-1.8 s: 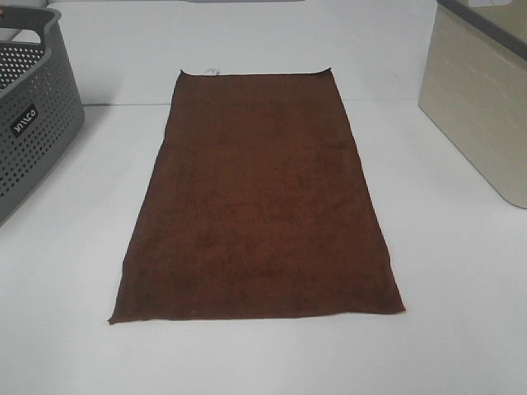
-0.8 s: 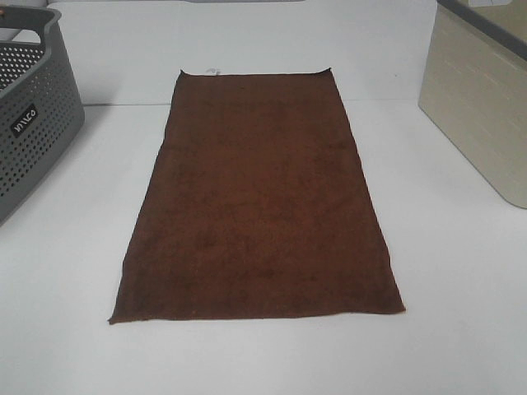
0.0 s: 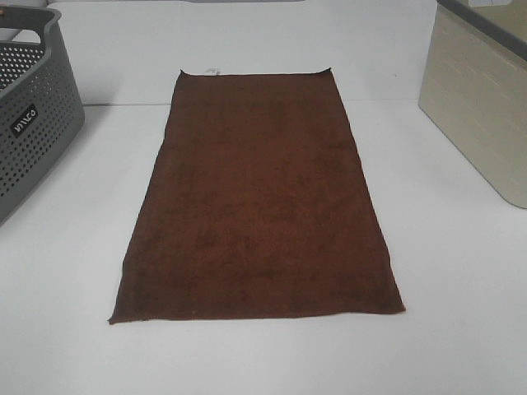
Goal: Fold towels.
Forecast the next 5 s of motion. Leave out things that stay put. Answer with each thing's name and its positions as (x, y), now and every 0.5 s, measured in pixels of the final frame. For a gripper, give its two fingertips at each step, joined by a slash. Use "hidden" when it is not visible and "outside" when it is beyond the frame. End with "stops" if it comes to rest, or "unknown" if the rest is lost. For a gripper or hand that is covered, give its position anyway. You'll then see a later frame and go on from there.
brown towel: (257, 207) (257, 207) (257, 207) (257, 207) (257, 207) (257, 207) (257, 207) (257, 207) (256, 206) (256, 207) (253, 216)
left gripper: outside outside outside outside outside (72, 244)/(26, 277) (95, 253)/(54, 285) (131, 262)/(95, 291) (151, 265)/(130, 282) (149, 272)/(145, 280) (132, 289)/(127, 297)
right gripper: outside outside outside outside outside (446, 265)/(511, 281) (419, 259)/(476, 277) (384, 257)/(433, 276) (362, 265)/(390, 278) (356, 274)/(364, 280) (374, 292)/(380, 298)

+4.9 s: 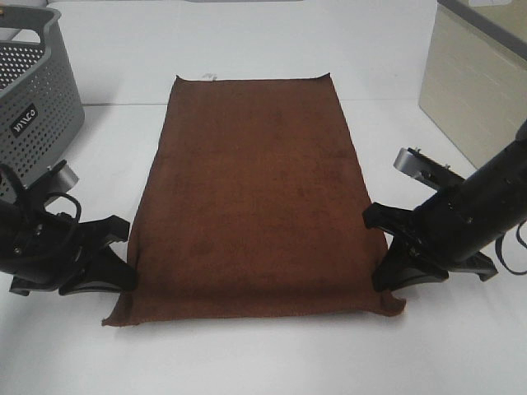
brown towel: (254, 210) (246, 259) (242, 253) (244, 189) (246, 165) (250, 147) (248, 145) (248, 151) stops
left gripper: (136, 278)/(132, 286) (104, 361)/(99, 372) (119, 315)/(114, 325) (138, 175)/(134, 181) (159, 115)/(155, 120) (168, 79)/(164, 85) (169, 82)/(163, 88) (185, 84)/(153, 100) (194, 91)/(146, 110) (187, 110)/(134, 128) (161, 145)/(101, 163)
right gripper: (374, 281)/(380, 287) (373, 362)/(380, 371) (353, 312)/(359, 320) (322, 162)/(327, 168) (318, 103)/(323, 107) (324, 78)/(329, 82) (319, 89)/(325, 93) (308, 98)/(338, 99) (309, 109)/(354, 111) (313, 128)/(360, 134) (310, 152)/(357, 161)

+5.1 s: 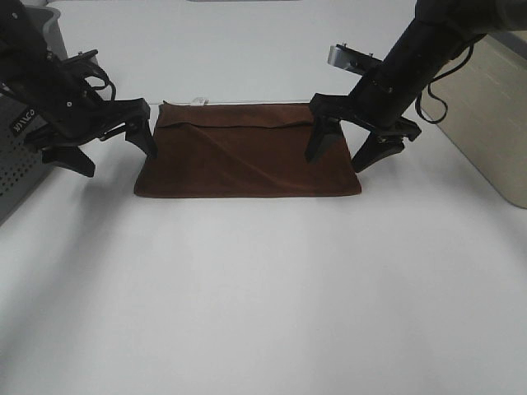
brown towel: (248, 152) (248, 152) (248, 152) (248, 153) (250, 172) (250, 203) (245, 171) (247, 163) (248, 167) stops
left gripper: (154, 155)/(92, 173) (157, 162)/(114, 175) (160, 170)/(136, 177) (161, 177)/(156, 180) (150, 191)/(144, 193) (135, 227)/(128, 228) (138, 156)/(132, 158) (147, 140)/(141, 143) (156, 152)/(140, 160) (167, 152)/(127, 170) (170, 157)/(136, 174)
right gripper: (309, 159)/(356, 169) (318, 166)/(351, 173) (327, 173)/(346, 178) (336, 180)/(342, 182) (350, 194)/(356, 195) (365, 229)/(371, 231) (352, 158)/(358, 160) (341, 145)/(347, 147) (334, 156)/(353, 164) (323, 145)/(372, 161) (322, 144)/(373, 160)

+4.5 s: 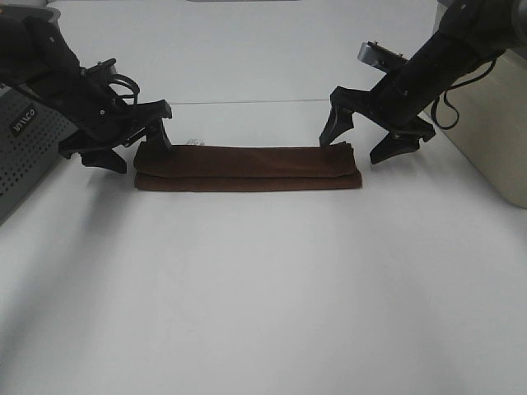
brown towel: (248, 168) (248, 168) (235, 167) (222, 160) (228, 150) (244, 155) (249, 158) (249, 158) (250, 159) stops
left gripper: (168, 151)/(126, 170) (170, 158)/(137, 174) (151, 151)/(135, 160) (149, 122)/(143, 125) (207, 86)/(199, 88) (275, 105)/(246, 123) (289, 86)/(251, 105) (223, 69)/(185, 87) (191, 69)/(154, 88) (186, 74)/(149, 92) (140, 53)/(95, 61)
right gripper: (322, 144)/(373, 160) (322, 144)/(373, 160) (322, 144)/(373, 160) (325, 136)/(377, 151) (332, 119)/(385, 134) (330, 121)/(384, 138) (306, 95)/(354, 124) (229, 79)/(270, 118) (221, 99)/(261, 136) (256, 131)/(296, 162) (296, 117)/(347, 137)

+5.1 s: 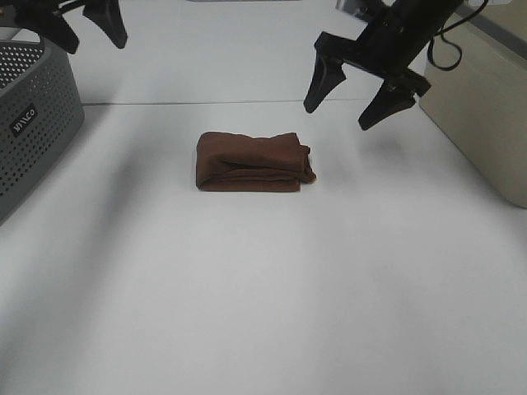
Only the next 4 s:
left gripper: (123, 44)/(74, 49) (19, 32)/(5, 38) outside outside outside outside outside outside outside
right gripper: (308, 109)/(362, 126) (356, 32)/(424, 48) (467, 135)/(515, 153) outside outside outside outside outside outside

